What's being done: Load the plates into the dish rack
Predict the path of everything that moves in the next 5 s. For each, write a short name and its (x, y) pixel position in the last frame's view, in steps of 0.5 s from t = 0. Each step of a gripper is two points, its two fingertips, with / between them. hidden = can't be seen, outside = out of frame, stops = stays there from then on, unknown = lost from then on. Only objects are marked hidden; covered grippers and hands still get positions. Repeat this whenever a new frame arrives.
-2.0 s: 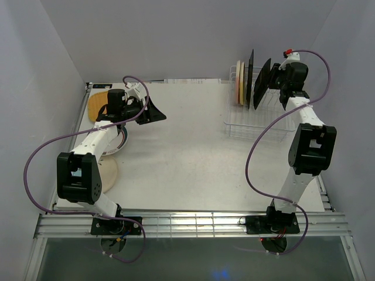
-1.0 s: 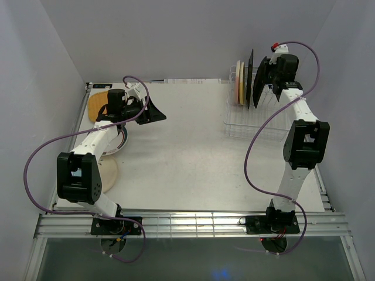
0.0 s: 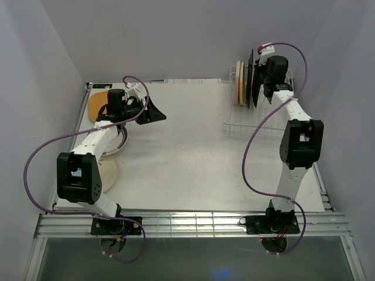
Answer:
robot's left gripper: (158, 119)/(166, 117) (158, 119)/(166, 117) (158, 119)/(166, 117) (158, 119)/(166, 117) (158, 119)/(166, 117) (158, 118)/(166, 117) (158, 118)/(166, 117) (157, 119)/(167, 117) (154, 120)/(165, 119) (145, 119)/(156, 116) (122, 120)/(135, 115)
robot's right gripper: (256, 74)/(259, 73) (253, 73)/(256, 72) (253, 72)/(256, 71) (256, 74)/(261, 72) (248, 91)/(258, 89) (248, 94)/(262, 91) (250, 88)/(264, 86) (256, 86)/(274, 87) (250, 96)/(269, 100) (222, 119)/(240, 119) (201, 137)/(219, 132)

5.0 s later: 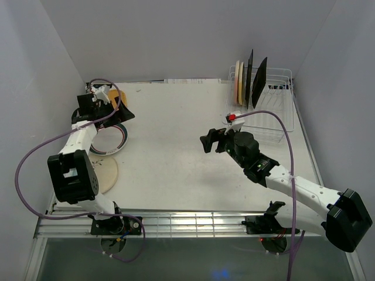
white plate with green and red rim: (107, 138) (107, 138) (107, 138) (107, 138) (107, 138) (108, 138) (112, 137) (112, 136) (121, 126) (136, 118) (151, 112)
robot's left gripper: (120, 120)/(134, 115) (83, 133)/(98, 126) (75, 143)/(89, 134) (81, 150)/(91, 141) (85, 148)/(92, 140) (90, 145)/(96, 139) (95, 144)/(96, 142) (93, 138)/(94, 138) (101, 125)/(101, 125) (120, 113)/(120, 112) (134, 111)/(134, 111)
robot's right gripper: (201, 137)/(219, 132) (198, 138)/(216, 132) (198, 138)/(216, 131) (198, 138)/(216, 131) (198, 137)/(216, 130) (198, 137)/(216, 130) (198, 136)/(216, 130) (198, 136)/(216, 130) (195, 138)/(213, 129) (183, 152)/(199, 137) (174, 160)/(187, 142)

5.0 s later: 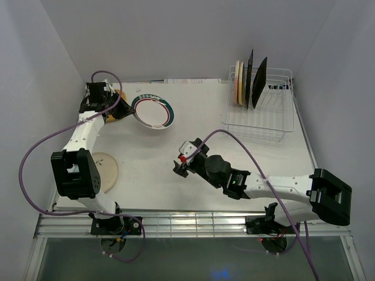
white plate with green and red rim: (152, 112) (168, 121) (177, 133) (178, 138) (178, 139) (179, 140) (179, 141) (180, 141) (183, 139) (186, 138) (194, 128)
robot's left gripper: (134, 111)/(134, 111) (149, 119)/(149, 118) (158, 128)/(158, 127) (160, 131)/(160, 131) (160, 133)/(160, 133) (160, 133)/(161, 133) (160, 133)/(161, 133) (158, 134)/(167, 130) (155, 130)/(167, 127) (153, 127)/(167, 123) (148, 118)/(162, 115)
robot's right gripper: (174, 160)/(187, 142) (171, 166)/(180, 148) (170, 163)/(176, 149) (171, 160)/(177, 147) (171, 158)/(174, 151) (171, 157)/(173, 153) (173, 154)/(173, 154) (174, 154)/(174, 154) (176, 152)/(177, 152) (178, 149)/(179, 148) (180, 146)/(180, 146)

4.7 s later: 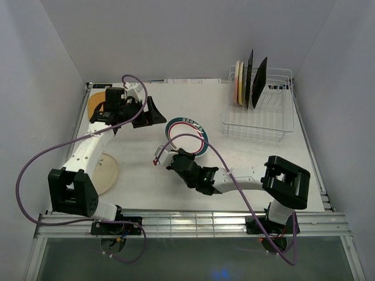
white plate with green and red rim: (187, 137) (197, 124) (208, 111) (218, 97) (244, 89) (271, 80) (280, 82) (278, 81) (276, 86) (273, 87) (271, 87)
robot's left gripper: (153, 123)/(166, 120) (145, 116)/(159, 113) (140, 115)/(155, 113) (141, 114)/(156, 113) (142, 114)/(157, 114) (143, 115)/(158, 116) (145, 114)/(159, 116) (147, 118)/(161, 120) stops
robot's right gripper: (179, 149)/(180, 148) (180, 144)/(181, 144) (192, 130)/(192, 130) (215, 107)/(216, 106) (247, 83)/(248, 83) (268, 80)/(268, 80) (274, 83)/(274, 83) (278, 80)/(278, 80) (276, 85)/(276, 85) (274, 87)/(275, 87) (274, 88)/(274, 88)

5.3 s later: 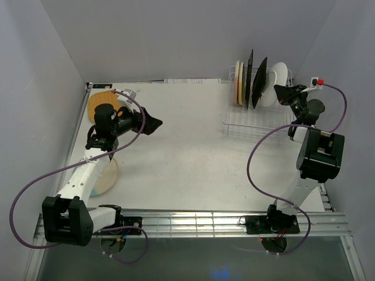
robot's right gripper: (276, 85)/(277, 85) (281, 80)/(281, 80) (278, 84)/(278, 85) (274, 89)/(274, 89) (266, 86)/(267, 86) (263, 85)/(264, 85) (260, 85)/(269, 85) (264, 81)/(274, 81) (266, 82)/(278, 83) (255, 93)/(270, 96) (218, 114)/(235, 113)

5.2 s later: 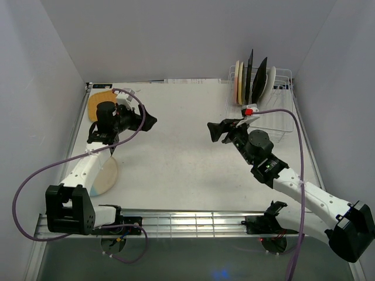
orange square woven plate: (107, 105) (107, 105) (107, 105) (107, 105) (107, 105) (107, 105) (108, 105) (109, 103) (112, 102) (118, 103) (128, 100)
robot's left gripper: (141, 116)/(156, 119) (125, 118)/(138, 112) (120, 127)/(129, 115) (114, 133)/(120, 118) (114, 133)/(114, 118) (112, 127)/(110, 112) (111, 120)/(110, 105) (114, 118)/(113, 109) (115, 114)/(115, 114) (117, 116)/(117, 116) (126, 112)/(127, 111)
robot's right gripper: (208, 123)/(225, 119) (198, 139)/(214, 134) (198, 139)/(214, 133) (200, 140)/(215, 133) (201, 140)/(216, 133) (200, 140)/(215, 133) (200, 141)/(215, 134) (200, 141)/(214, 134) (199, 142)/(214, 134) (198, 143)/(213, 135) (195, 144)/(210, 136)

